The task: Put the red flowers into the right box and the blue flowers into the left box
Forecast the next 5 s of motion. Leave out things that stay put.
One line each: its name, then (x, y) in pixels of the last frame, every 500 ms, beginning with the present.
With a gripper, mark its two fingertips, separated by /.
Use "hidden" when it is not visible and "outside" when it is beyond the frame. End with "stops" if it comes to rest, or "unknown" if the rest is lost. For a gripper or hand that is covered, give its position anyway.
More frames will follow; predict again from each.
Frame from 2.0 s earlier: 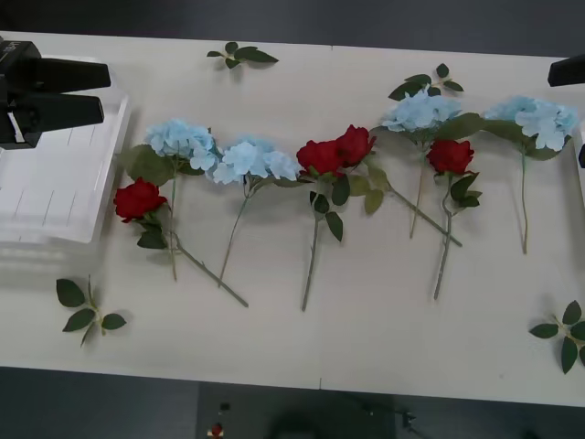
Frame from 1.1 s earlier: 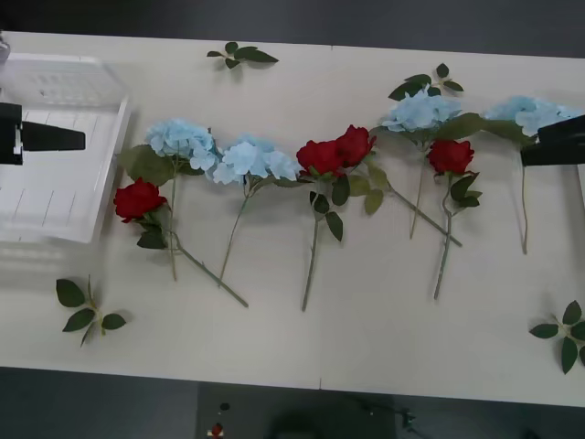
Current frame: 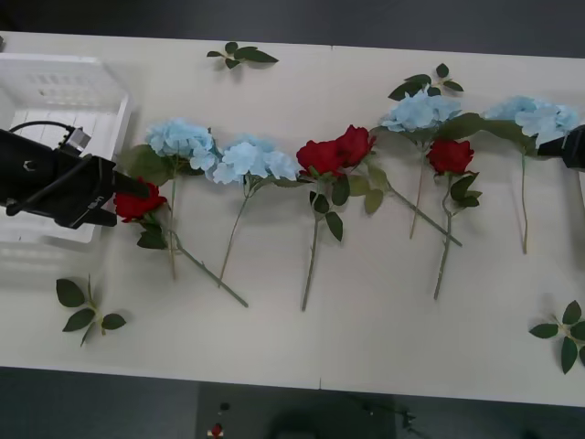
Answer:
red rose: (161, 227) (161, 227) (164, 227) (165, 227) (165, 229) (164, 230) (153, 211) (139, 166) (148, 119) (175, 88) (227, 66)
blue hydrangea: (527, 142) (527, 142) (527, 142) (527, 142) (527, 142) (528, 141) (528, 139) (529, 132) (531, 127) (526, 131) (526, 131)
robot's left gripper: (146, 194)/(118, 219) (128, 202)/(93, 220) (145, 203)/(108, 214) (173, 210)/(140, 224) (163, 219)/(132, 232) (151, 228)/(150, 229) (159, 195)/(159, 195) (135, 166)/(135, 166) (148, 113)/(148, 113) (174, 86)/(174, 86) (252, 76)/(252, 76)
robot's right gripper: (545, 151)/outside (520, 163)/(569, 171) (499, 155)/(545, 167) (496, 162)/(541, 172) (499, 162)/(538, 171) (519, 166)/(519, 166) (518, 169)/(518, 169) (512, 161)/(512, 161) (513, 144)/(532, 152) (511, 104)/(553, 123) (579, 133)/outside

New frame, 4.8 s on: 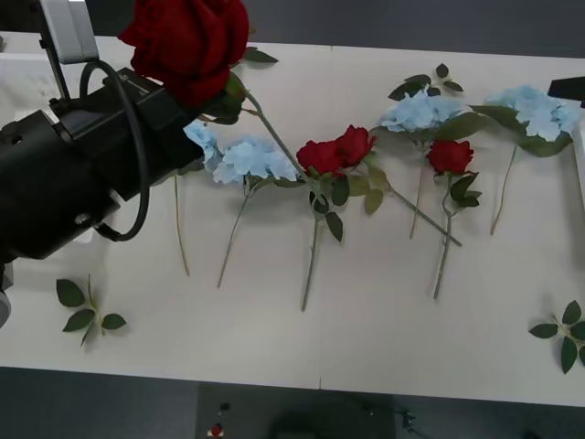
red rose: (205, 69) (262, 60) (318, 51) (366, 42) (376, 35) (386, 27) (388, 25) (392, 16) (481, 11) hidden hidden
robot's left gripper: (220, 74)/(220, 74) (269, 39)/(269, 39) (343, 44)/(342, 44) (369, 11)/(369, 11) (373, 4)/(373, 4) outside outside outside (260, 94)/(234, 86) (183, 165)/(159, 163) (168, 175)/(144, 176)
robot's right gripper: (555, 88)/(583, 99) (582, 159)/(575, 123) (563, 126)/(537, 75) (489, 152)/(480, 94) (414, 146)/(417, 92) (357, 148)/(371, 100) (357, 113)/(363, 98) (361, 101)/(362, 100) (432, 78)/(433, 77) outside outside

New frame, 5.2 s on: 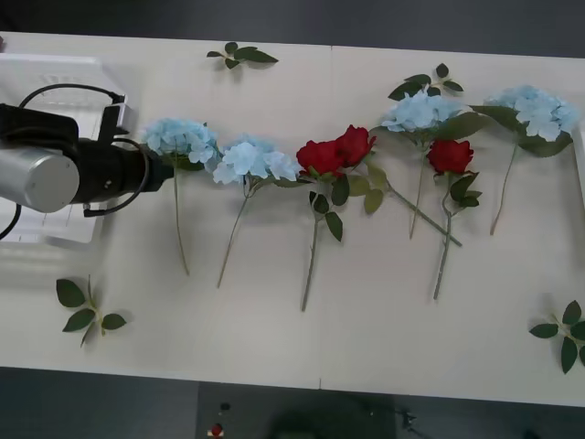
blue hydrangea: (175, 165) (175, 165) (175, 165) (175, 165) (165, 135) (56, 60) (7, 84) (26, 157) stops
blue hydrangea: (526, 131) (526, 131) (526, 131) (526, 131) (526, 131) (526, 131) (526, 131) (525, 130) (516, 129) (531, 86) (563, 23)
robot's left gripper: (170, 172)/(145, 173) (187, 169)/(144, 165) (189, 185)/(145, 179) (192, 191)/(175, 189) (174, 163)/(174, 163) (26, 81)/(25, 81) outside (34, 118)/outside (177, 166)/(142, 145) (241, 202)/(209, 178) (248, 226)/(221, 197)
robot's right gripper: outside outside outside outside (581, 168)/outside (519, 147)/(566, 161) (487, 153)/(532, 166) (489, 160)/(516, 168) (502, 163)/(503, 163) (513, 119)/(513, 119) (572, 80)/(572, 80)

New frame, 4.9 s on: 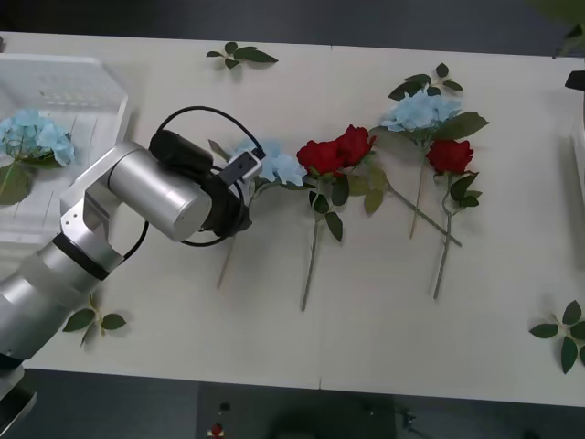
blue hydrangea: (572, 22) (524, 28) (475, 35) (391, 38) (342, 24) (320, 17) (314, 15) (316, 24) (291, 38) (185, 29) (106, 35)
robot's left gripper: (248, 221)/(219, 192) (262, 228)/(234, 202) (203, 209)/(171, 188) (233, 157)/(211, 142) (326, 187)/(303, 145) (350, 213)/(330, 180) (347, 182)/(332, 162) (342, 156)/(342, 156) (338, 149)/(338, 149) (206, 108)/(206, 108) (105, 118)/(105, 118)
robot's right gripper: (571, 78)/(571, 78) (534, 97)/(535, 96) (437, 98)/(437, 98) (368, 94)/(368, 94) (324, 87)/(325, 87) (299, 81)/(299, 81) (299, 81)/(299, 81) (300, 80)/(300, 80) (294, 86)/(310, 70) (310, 80)/(340, 54) (422, 126)/(451, 111)

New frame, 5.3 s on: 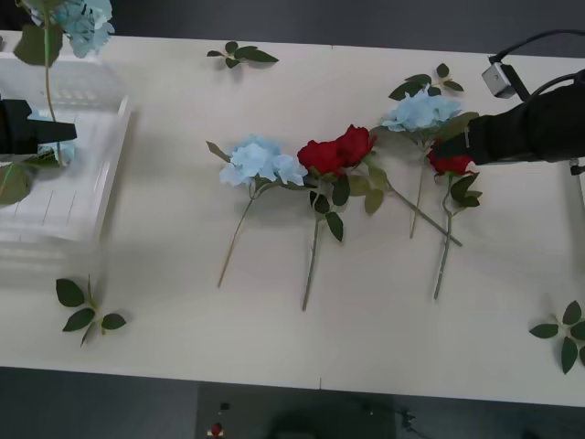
blue hydrangea: (58, 38) hidden (42, 106) (46, 110) stops
red rose: (452, 192) (452, 192) (452, 192) (452, 188) (451, 181) (477, 152) hidden hidden hidden hidden (580, 139)
blue hydrangea: (257, 183) (257, 183) (257, 183) (257, 183) (257, 183) (257, 183) (257, 183) (257, 183) (257, 185) (211, 137) (105, 64)
robot's left gripper: (76, 131)/(76, 131) outside outside (80, 137)/(42, 128) (190, 176)/(155, 160) (243, 193)/(210, 166) (252, 223)/(222, 194) (266, 231)/(239, 204) (259, 228)/(247, 214) (235, 189)/(235, 189) (79, 103)/(79, 103)
robot's right gripper: (436, 151)/(470, 150) (453, 165)/(497, 175) (424, 183)/(468, 195) (431, 174)/(462, 183) (449, 179)/(449, 179) (462, 142)/(463, 143) (574, 110)/(575, 110) outside outside outside outside

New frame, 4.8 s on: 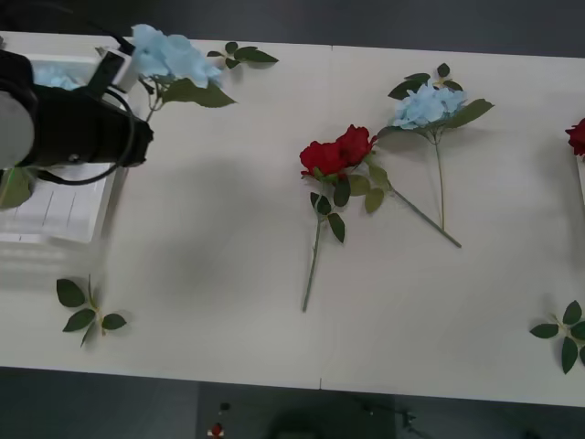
blue hydrangea: (165, 88) (15, 29) (9, 110) stops
blue hydrangea: (433, 129) (433, 129) (433, 129) (433, 129) (433, 129) (433, 129) (433, 129) (432, 101) (431, 67) (430, 32) (412, 19)
robot's left gripper: (153, 136)/(153, 136) outside outside (27, 117)/outside (134, 116)/(101, 98) (221, 156)/(193, 139) (249, 189)/(223, 169) (252, 196)/(228, 174) (250, 192)/(225, 170) (267, 209)/(242, 187) (272, 173)/(251, 156)
robot's right gripper: outside (583, 125)/outside (475, 146)/(519, 161) (433, 134)/(479, 143) (413, 145)/(459, 150) (412, 153)/(456, 158) (429, 155)/(443, 156) (438, 160)/(439, 160) (416, 102)/(417, 102) (427, 63)/(427, 64) (404, 55)/(405, 55)

